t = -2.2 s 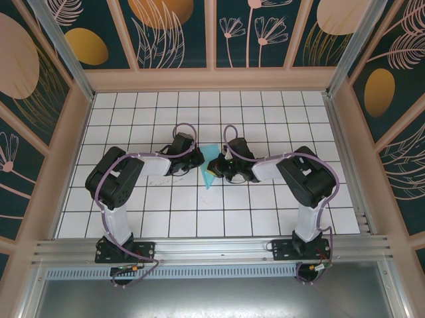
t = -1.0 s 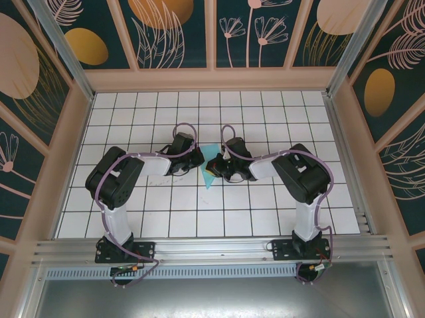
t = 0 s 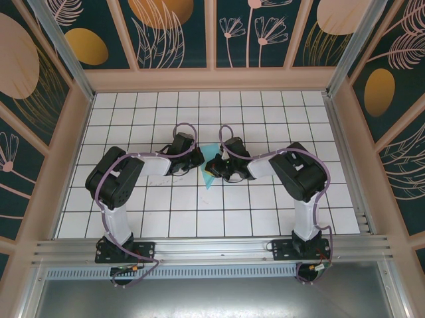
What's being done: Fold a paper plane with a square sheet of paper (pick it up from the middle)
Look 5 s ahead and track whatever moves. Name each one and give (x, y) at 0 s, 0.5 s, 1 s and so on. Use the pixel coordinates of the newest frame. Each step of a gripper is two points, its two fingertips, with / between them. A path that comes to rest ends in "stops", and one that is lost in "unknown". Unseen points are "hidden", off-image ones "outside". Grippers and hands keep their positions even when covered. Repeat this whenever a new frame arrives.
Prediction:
robot's left gripper: (201, 159)/(202, 159) (192, 154)/(196, 153) (192, 161)/(194, 160) (198, 161)/(199, 161) (200, 166)/(201, 166) (201, 167)/(201, 166) (201, 165)/(202, 165) (201, 169)/(201, 169) (201, 169)/(202, 169) (198, 171)/(201, 170) (204, 173)/(208, 171)
robot's right gripper: (205, 170)/(205, 170) (204, 169)/(205, 170) (202, 167)/(205, 170) (205, 170)/(205, 170) (205, 170)/(205, 170) (205, 170)/(205, 170) (205, 170)/(205, 170) (205, 170)/(205, 170) (211, 163)/(211, 163) stops

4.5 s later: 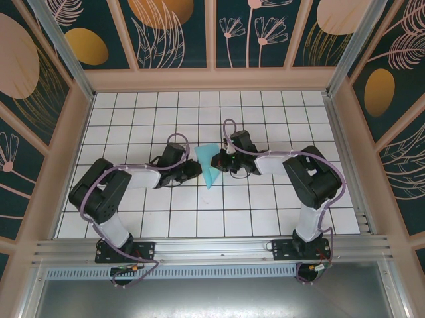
robot's left gripper: (198, 171)/(201, 170) (204, 173)/(208, 171) (208, 173)/(211, 171) (207, 171)/(207, 171) (203, 170)/(204, 170) (204, 169)/(204, 169) (203, 170)/(204, 169) (204, 169)/(204, 169) (199, 167)/(203, 166) (200, 172)/(201, 172) (207, 175)/(208, 175)

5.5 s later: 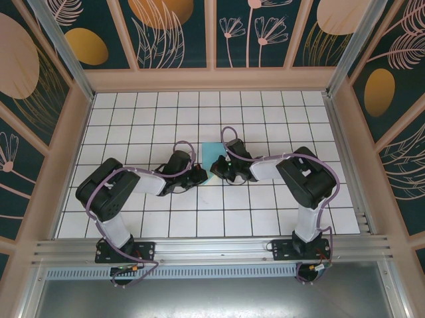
robot's right gripper: (212, 171)/(212, 171) (212, 171)/(212, 171) (212, 171)/(212, 171) (212, 171)/(212, 171) (212, 172)/(212, 172) (211, 165)/(211, 165) (212, 171)/(212, 171) (228, 158)/(228, 158) (211, 167)/(211, 167) (229, 159)/(229, 159) (221, 162)/(221, 162)

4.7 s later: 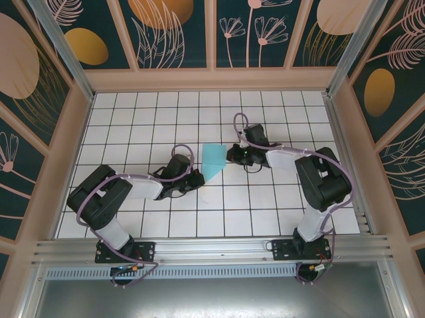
light blue folded paper: (213, 160) (212, 161) (212, 161) (212, 161) (212, 161) (218, 159) (223, 162) (224, 170) stops
robot's left gripper: (203, 181)/(204, 181) (206, 166)/(208, 166) (203, 170)/(204, 170) (203, 170)/(204, 170) (203, 170)/(204, 170) (201, 167)/(204, 166) (196, 164)/(205, 162) (200, 173)/(213, 177) (208, 170)/(220, 180) (215, 173)/(223, 182) (219, 176)/(222, 181)
robot's right gripper: (227, 157)/(228, 157) (221, 162)/(223, 163) (223, 163)/(228, 166) (221, 164)/(225, 167) (218, 162)/(221, 165) (220, 163)/(220, 163) (227, 159)/(227, 159) (228, 166)/(228, 166) (229, 170)/(229, 170) (229, 172)/(229, 172) (228, 168)/(231, 172)

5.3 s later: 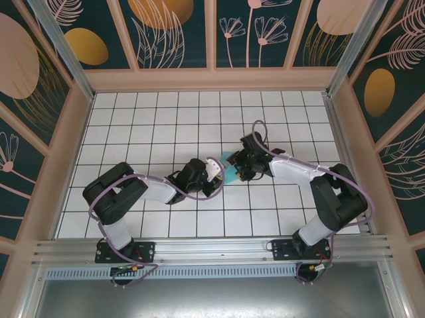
robot's left gripper: (220, 177)/(222, 180) (221, 180)/(223, 181) (224, 180)/(225, 181) (225, 183)/(226, 183) (224, 184)/(226, 184) (224, 185)/(228, 185) (218, 182)/(224, 183) (217, 178)/(222, 178) (219, 181)/(222, 180) stops
robot's right gripper: (230, 163)/(236, 173) (239, 160)/(249, 167) (233, 171)/(240, 175) (230, 171)/(237, 175) (230, 172)/(236, 176) (228, 171)/(235, 175) (227, 171)/(235, 174) (222, 169)/(232, 172) stops

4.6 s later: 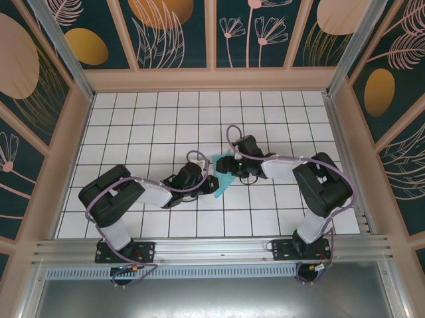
robot's left gripper: (218, 183)/(219, 183) (217, 183)/(219, 183) (217, 175)/(218, 175) (218, 176)/(219, 176) (218, 178)/(219, 178) (219, 178)/(219, 178) (217, 174)/(218, 174) (217, 177)/(217, 177) stops

